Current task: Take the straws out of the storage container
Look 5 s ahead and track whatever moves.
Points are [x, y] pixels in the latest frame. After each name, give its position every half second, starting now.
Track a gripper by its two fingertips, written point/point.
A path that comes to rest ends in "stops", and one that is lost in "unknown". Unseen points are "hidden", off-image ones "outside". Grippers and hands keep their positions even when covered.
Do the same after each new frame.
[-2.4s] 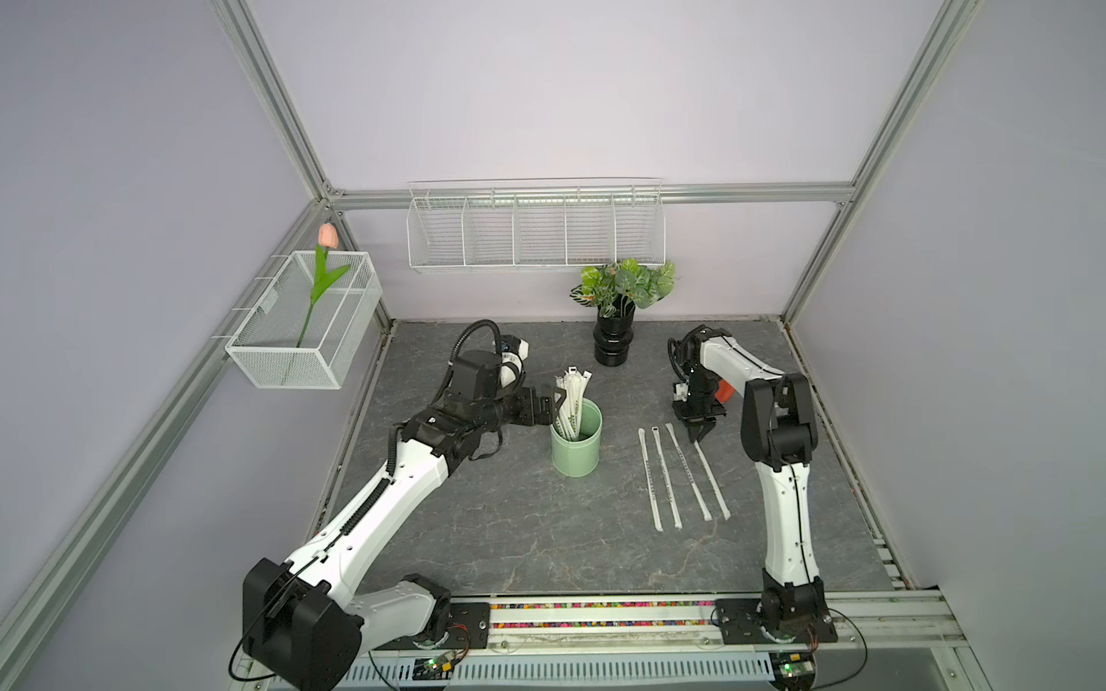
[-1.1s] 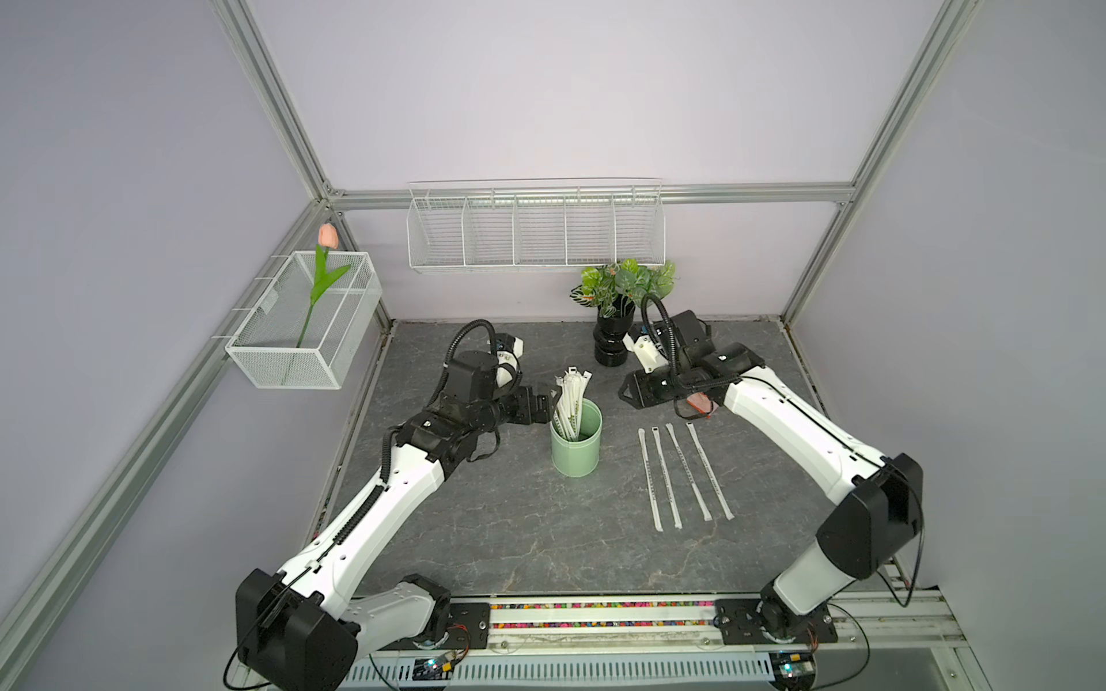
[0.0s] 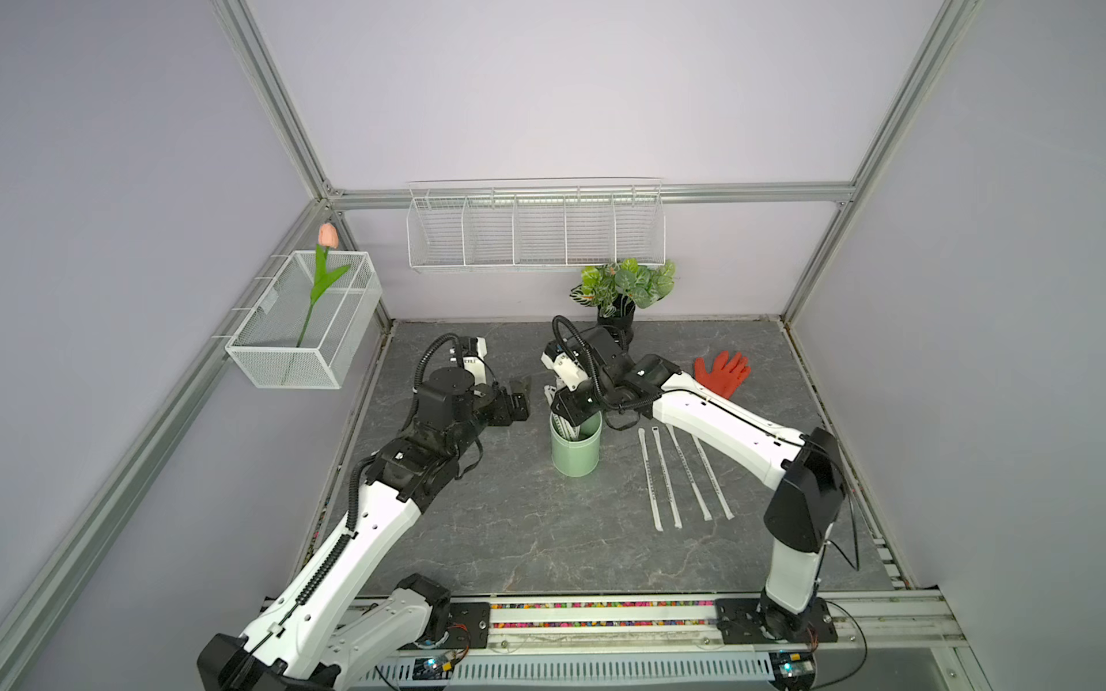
white paper-wrapped straw: [575, 420] [575, 420] [575, 420] [574, 420] [575, 416] [589, 394] [610, 382] [657, 381] [721, 428] [736, 459] [736, 475]
robot's right gripper: [552, 410]/[560, 405] [555, 411]/[559, 409] [558, 412]/[560, 410] [565, 403]/[567, 402] [571, 400]/[574, 399] [588, 373]/[591, 371] [612, 357]/[615, 356] [670, 351]/[672, 350] [723, 396]/[726, 396] [727, 433]/[730, 432] [726, 444]/[729, 444]

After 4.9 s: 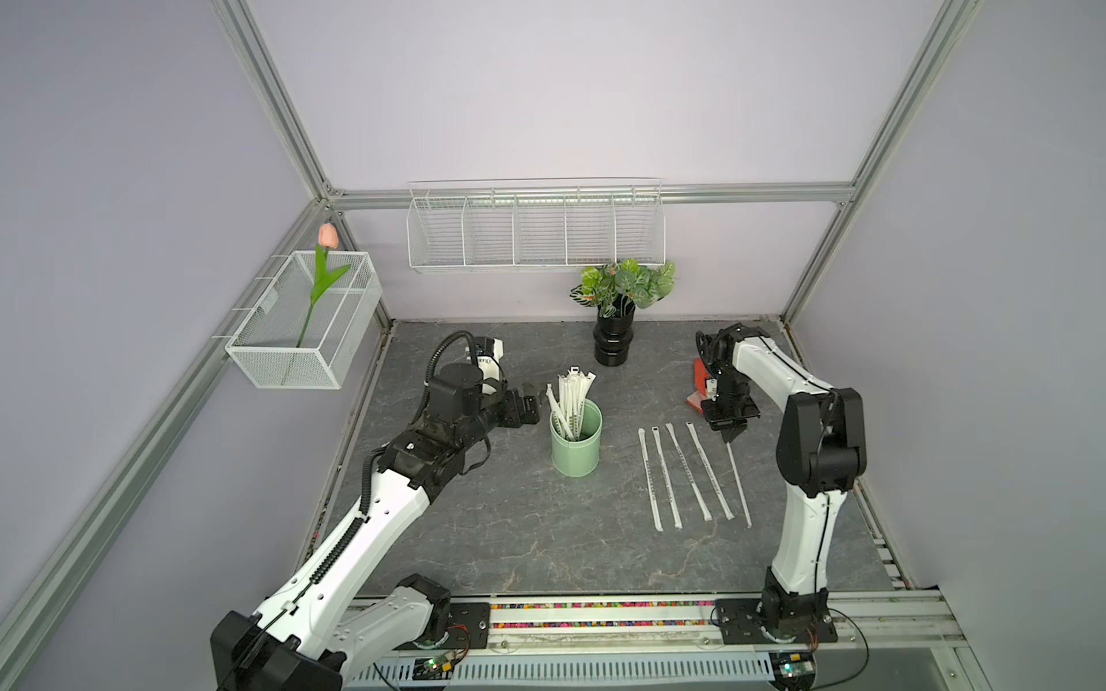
robot's right gripper: [726, 442]/[729, 441] [724, 447]/[727, 447] [718, 442]/[722, 442] [717, 442]/[723, 441] [721, 429]/[730, 427] [651, 394]/[662, 391] [589, 394]/[600, 388] [570, 401]/[578, 397] stops

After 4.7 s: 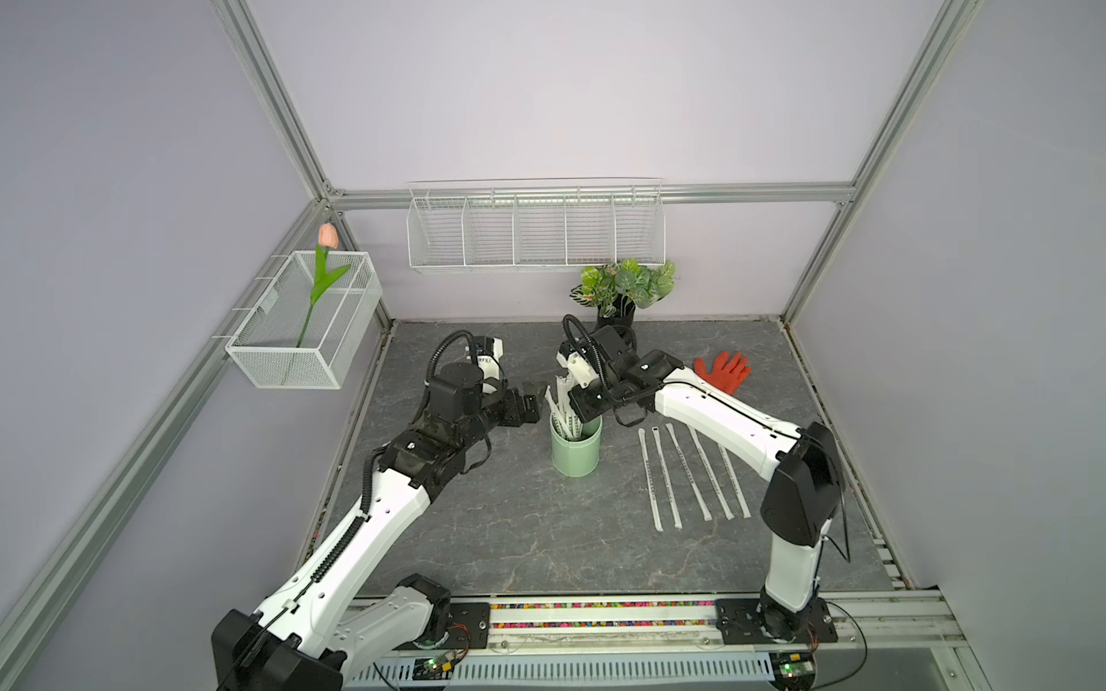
white paper-wrapped straw: [574, 415] [573, 413] [572, 409] [579, 395] [609, 383] [645, 416] [642, 467] [632, 478] stops
robot's right gripper: [571, 405]/[574, 404] [576, 397]/[578, 395] [578, 392]/[581, 391] [579, 376]/[582, 374] [611, 344]/[614, 343] [651, 397]/[654, 397] [638, 438]/[640, 438] [627, 449]/[629, 448] stops

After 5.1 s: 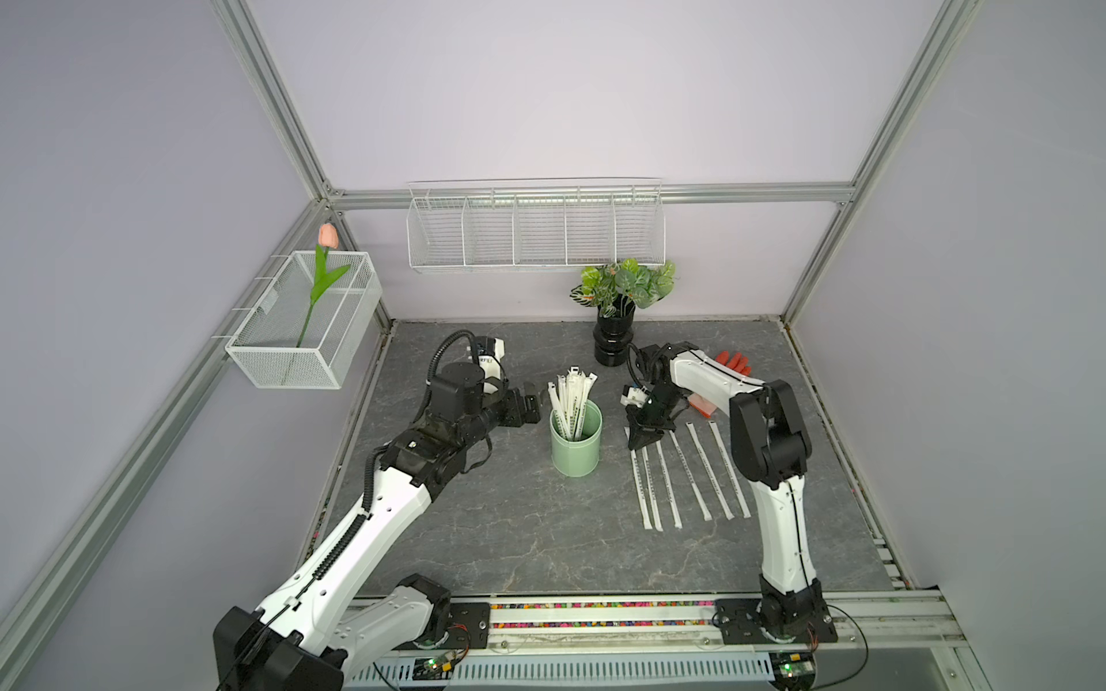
robot's right gripper: [630, 449]/[634, 449] [629, 448]/[635, 449] [636, 442]/[644, 441] [609, 397]/[619, 393] [584, 397]/[595, 394] [582, 399]/[589, 397] [582, 400]/[589, 398] [581, 405]/[585, 403] [583, 410]/[586, 409] stops

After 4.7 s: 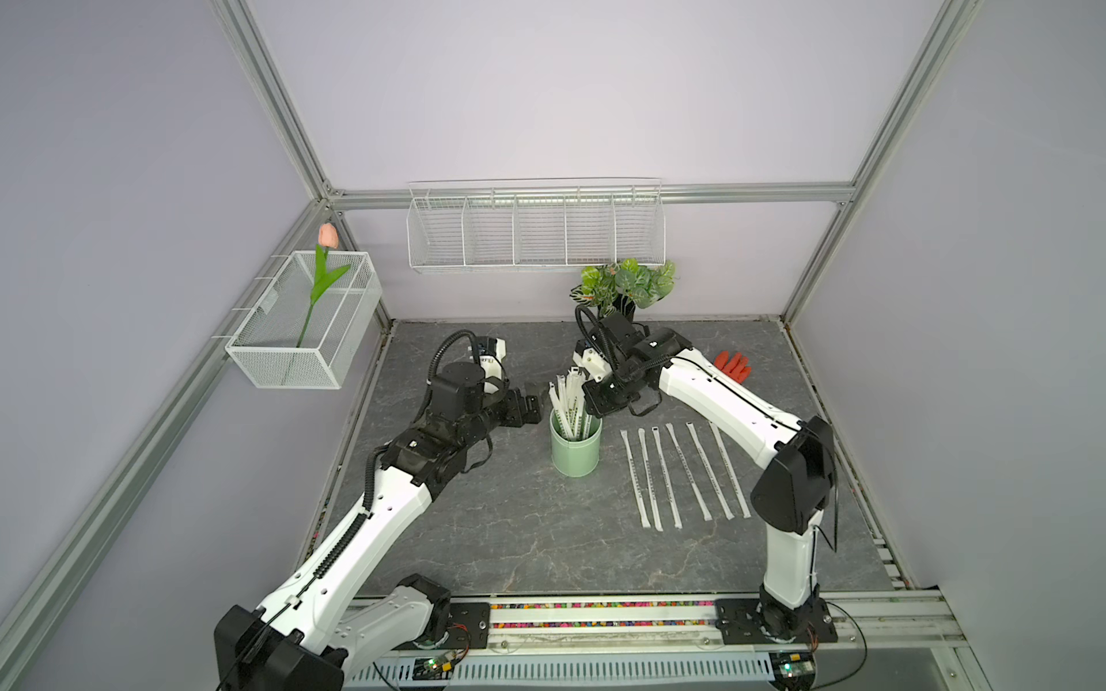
white paper-wrapped straw: [577, 418] [577, 418] [581, 415] [589, 405] [598, 394] [603, 389] [593, 394] [588, 396] [613, 384] [674, 393] [728, 422]
robot's right gripper: [587, 411]/[592, 409] [588, 410]/[591, 409] [589, 401]/[591, 400] [595, 381]/[598, 380] [605, 376]/[607, 375] [618, 368]/[620, 366] [603, 374]/[604, 372] [595, 376]/[597, 373] [626, 372]/[628, 369] [688, 374]/[690, 373] [739, 400]/[742, 400]

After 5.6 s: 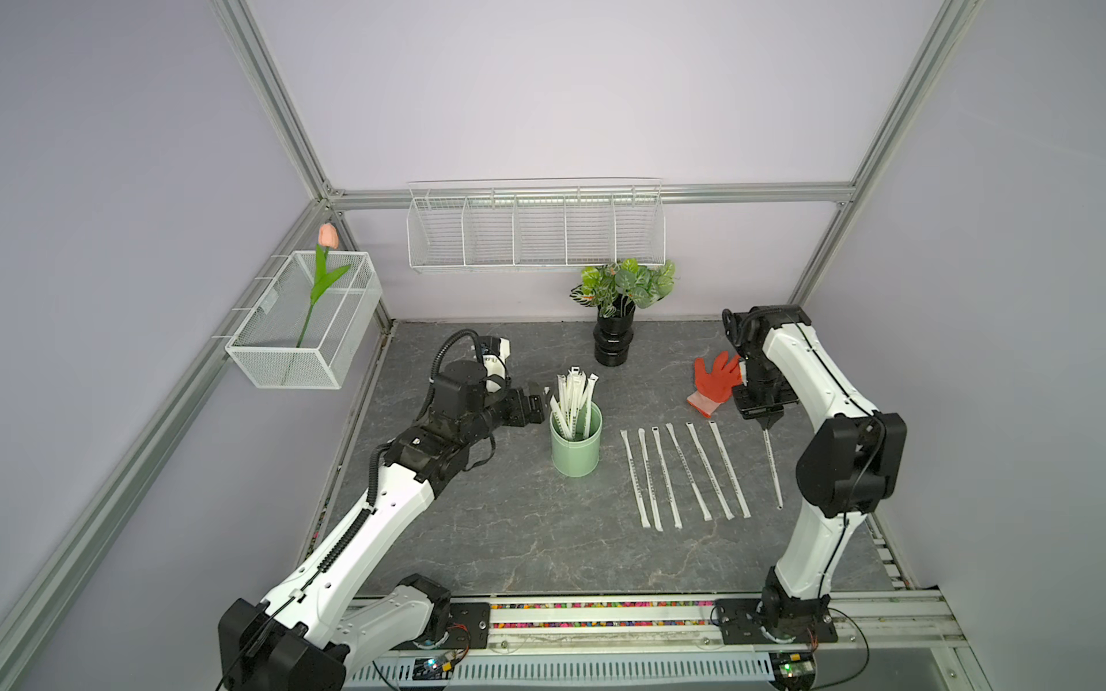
robot's right gripper: [765, 428]/[768, 428] [756, 437]/[759, 437] [750, 437]/[754, 436] [743, 437]/[748, 437] [740, 438]/[747, 437] [700, 394]/[712, 393] [617, 389]/[630, 385] [590, 399]/[602, 395] [584, 400]/[592, 396] stops

